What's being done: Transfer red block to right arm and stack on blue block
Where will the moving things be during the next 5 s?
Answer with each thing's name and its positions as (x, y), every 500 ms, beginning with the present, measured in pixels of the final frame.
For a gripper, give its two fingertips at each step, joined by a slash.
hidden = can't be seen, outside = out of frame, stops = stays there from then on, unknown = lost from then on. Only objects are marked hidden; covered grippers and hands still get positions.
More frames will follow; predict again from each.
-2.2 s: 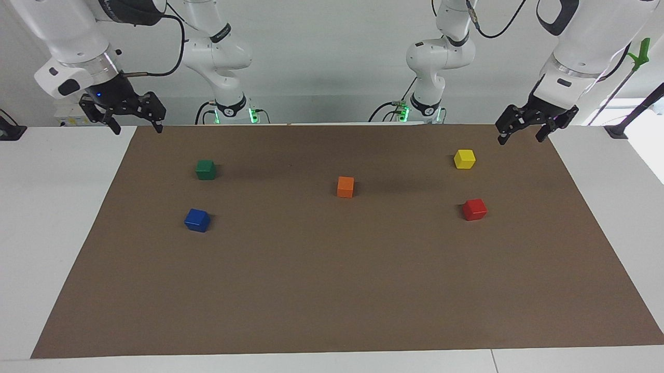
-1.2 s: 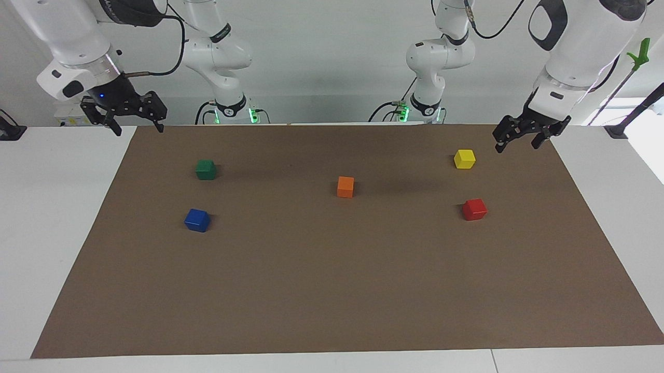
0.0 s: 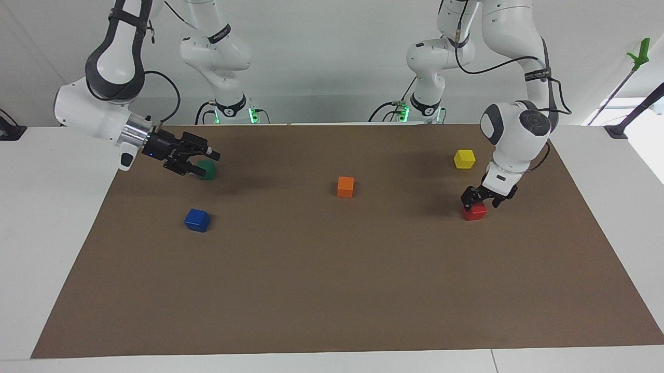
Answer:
red block: (474, 209) (475, 210) (471, 196) (447, 136) (378, 108) (359, 105) (349, 103) (347, 103) (347, 104) (350, 105) (354, 106)
robot's left gripper: (468, 210)/(494, 206) (465, 212)/(484, 209) (461, 199)/(473, 193) (433, 139)/(443, 130) (372, 116)/(374, 103) (351, 118)/(349, 104) (347, 114)/(343, 100) (343, 114)/(339, 100) (344, 115)/(339, 101) (348, 116)/(343, 102) (348, 117)/(340, 95)
robot's right gripper: (208, 173)/(221, 158) (257, 167)/(260, 146) (314, 147)/(307, 124) (334, 130)/(315, 111) (335, 122)/(311, 107) (342, 115)/(317, 104) (349, 115)/(324, 106) (354, 112)/(329, 103) (361, 105)/(338, 98) (360, 103)/(345, 98) (364, 105)/(350, 99)

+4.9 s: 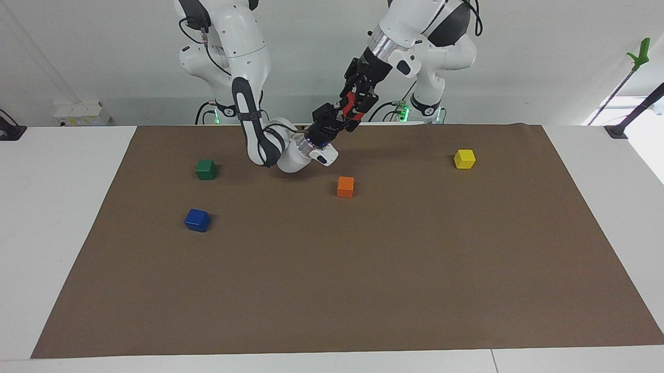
red block: (353, 106) (357, 109) (334, 120) (306, 130) (296, 137) (294, 137) (274, 147) (254, 158) (224, 172) (205, 187) (203, 196)
robot's left gripper: (348, 116)/(342, 99) (351, 115)/(343, 91) (392, 113)/(385, 92) (449, 136)/(450, 119) (487, 141)/(508, 128) (511, 136)/(535, 124) (515, 136)/(541, 124) (514, 137)/(541, 125) (512, 139)/(539, 129) (505, 146)/(532, 137) (501, 152)/(529, 142)
robot's right gripper: (363, 104)/(348, 99) (365, 106)/(351, 100) (342, 119)/(328, 113) (312, 127)/(299, 119) (303, 142)/(295, 133) (298, 139)/(297, 128) (284, 148)/(290, 137) (255, 157)/(270, 151) (212, 168)/(232, 166) (198, 187)/(217, 189) (192, 196)/(210, 198)

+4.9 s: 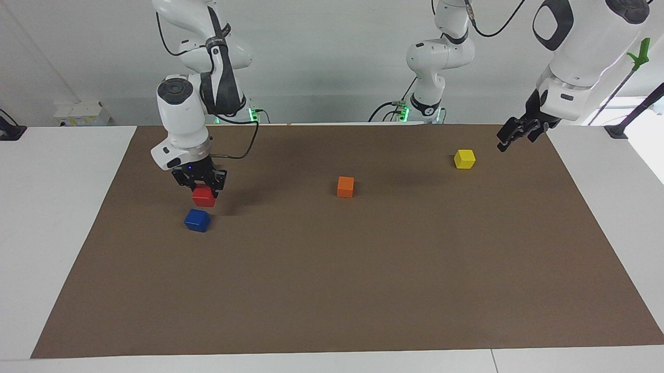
red block: (204, 195) (198, 200) (193, 206) (187, 211) stops
robot's right gripper: (197, 194)/(215, 196) (178, 200)/(195, 202) (182, 209)/(199, 212) (181, 209)/(198, 212) (184, 210)/(200, 213) (181, 209)/(202, 213) (172, 204)/(201, 209) (145, 180)/(180, 184) (141, 139)/(178, 140) (130, 131)/(167, 131) (122, 130)/(161, 130)

